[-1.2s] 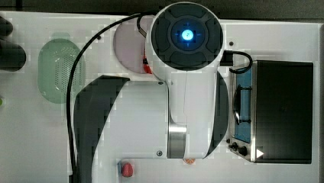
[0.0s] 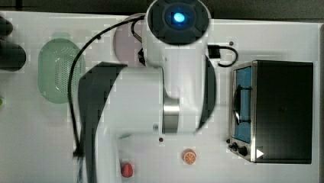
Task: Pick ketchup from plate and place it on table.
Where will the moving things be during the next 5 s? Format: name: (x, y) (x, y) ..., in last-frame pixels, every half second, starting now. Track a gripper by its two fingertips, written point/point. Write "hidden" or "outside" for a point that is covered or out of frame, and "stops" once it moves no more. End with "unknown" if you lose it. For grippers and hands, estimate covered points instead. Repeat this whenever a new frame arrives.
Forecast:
red ketchup bottle: hidden hidden hidden hidden (152, 48) (151, 44) hidden hidden (168, 61) (171, 74) (173, 96)
gripper: (177, 86)/(152, 66) (171, 72)/(148, 61) (171, 58)/(147, 54) (168, 57)/(146, 54) (163, 60)/(143, 58) (161, 57)/(146, 55) (161, 47)/(145, 45) (165, 50)/(147, 47) (175, 63)/(155, 57) (180, 100)/(162, 93) (182, 111)/(166, 103)

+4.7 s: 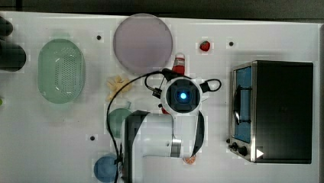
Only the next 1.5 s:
red ketchup bottle: (174, 85) (172, 103) stops
gripper: (181, 104)/(165, 97) (181, 117)/(162, 109) (182, 105)/(162, 94) (189, 91)/(164, 73)

